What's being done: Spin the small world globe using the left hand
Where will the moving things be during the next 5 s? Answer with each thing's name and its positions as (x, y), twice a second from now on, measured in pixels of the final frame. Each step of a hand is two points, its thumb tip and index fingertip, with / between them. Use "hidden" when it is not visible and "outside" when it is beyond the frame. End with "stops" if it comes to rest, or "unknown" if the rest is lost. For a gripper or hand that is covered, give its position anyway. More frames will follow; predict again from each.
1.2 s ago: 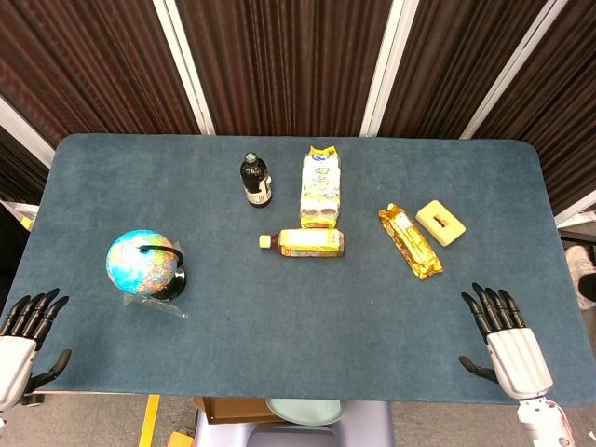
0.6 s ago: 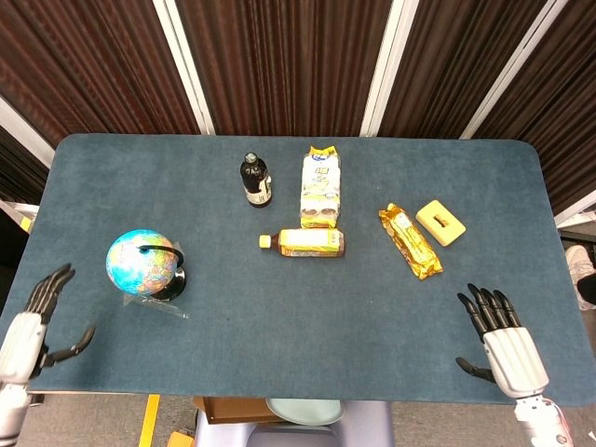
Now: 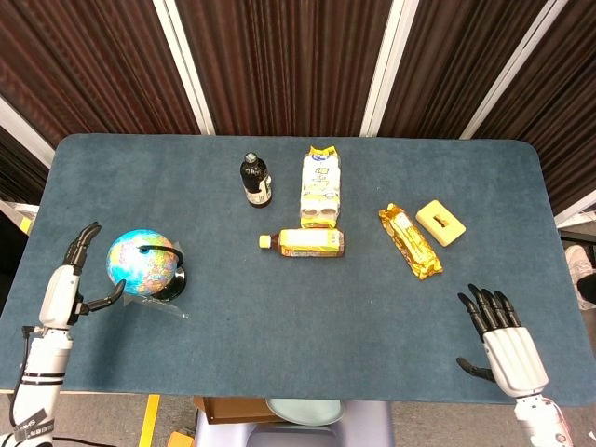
left hand: (124, 280)/(100, 226) (127, 274)/(104, 221) (117, 265)/(95, 215) (110, 252)/(91, 207) (112, 237)/(96, 195) (128, 237)/(105, 187) (130, 276)/(114, 216) (134, 280)/(117, 223) (122, 272)/(100, 218) (111, 260)/(96, 214) (109, 240)/(103, 201)
right hand: (457, 359)/(459, 294) (460, 356)/(464, 292) (462, 355)/(467, 291) (464, 354)/(471, 289) (466, 354)/(474, 289) (462, 357)/(467, 292) (458, 361)/(461, 296) (459, 360)/(463, 294) (461, 359)/(466, 293) (462, 357)/(468, 292) (466, 354)/(474, 289)

